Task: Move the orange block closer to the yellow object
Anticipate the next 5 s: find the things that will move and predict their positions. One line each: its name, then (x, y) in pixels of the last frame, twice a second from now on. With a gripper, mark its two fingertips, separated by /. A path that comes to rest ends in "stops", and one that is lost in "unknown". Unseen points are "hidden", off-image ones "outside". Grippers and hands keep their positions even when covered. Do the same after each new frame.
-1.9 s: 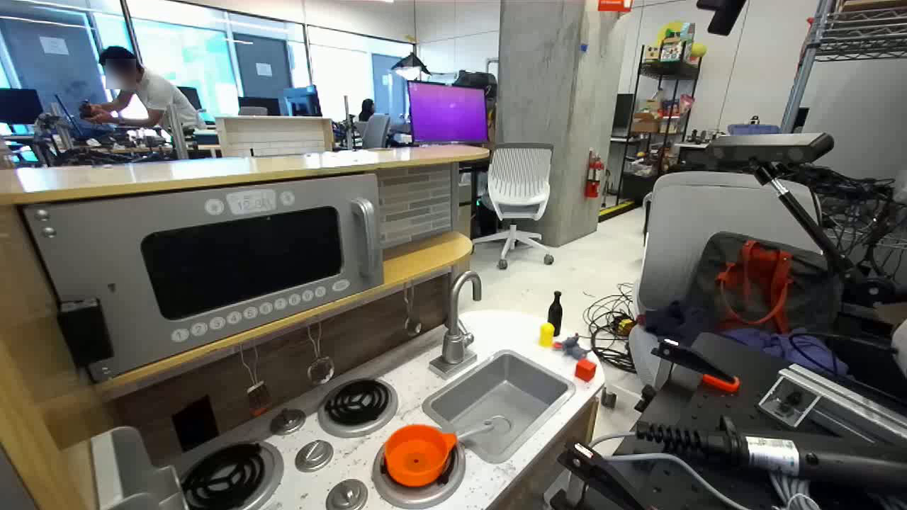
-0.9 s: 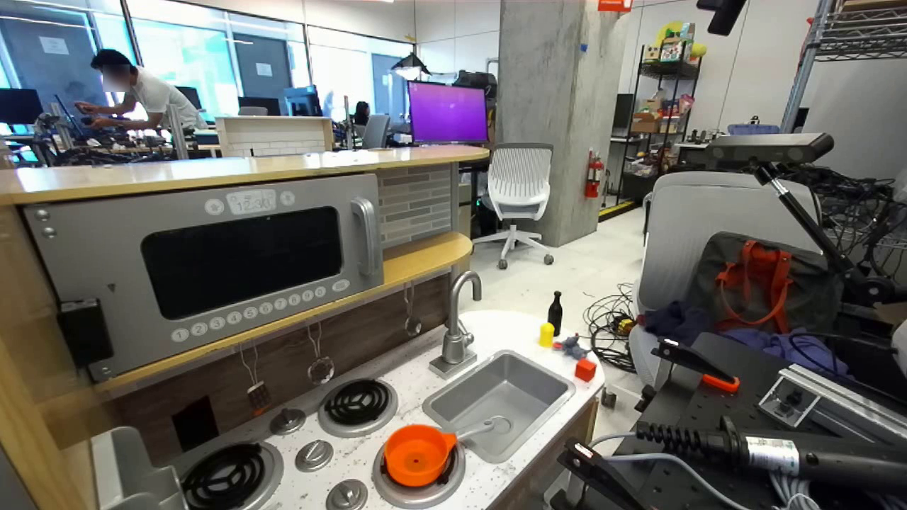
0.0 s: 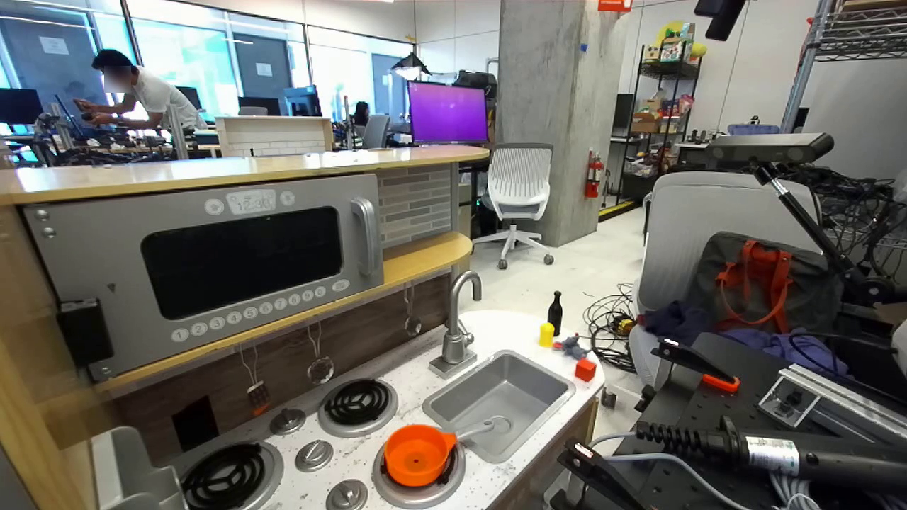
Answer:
gripper: (716, 39)/(707, 19) (657, 96)/(643, 91) (593, 219)/(572, 232) (569, 310)/(544, 331) (569, 348)/(540, 371) (578, 354)/(549, 377) (594, 346)/(568, 370) (601, 341)/(577, 365) (603, 348)/(579, 373) (604, 354)/(582, 380) (601, 366)/(591, 377)

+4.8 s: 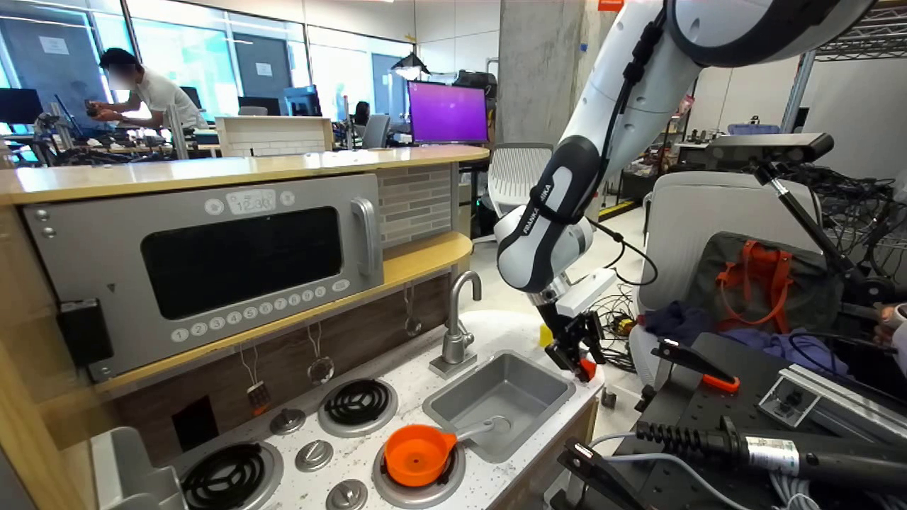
orange block: (585, 370) (585, 368) (567, 358) (553, 348) (561, 351) (560, 360) stops
gripper: (602, 362)/(588, 379) (600, 365)/(591, 375) (579, 360)/(570, 370) (567, 347)/(558, 356) (577, 351)/(569, 360) (575, 358)/(567, 367) (573, 353)/(560, 367) (571, 346)/(550, 369) (569, 349)/(549, 372) (588, 348)/(568, 372) (605, 338)/(584, 362)

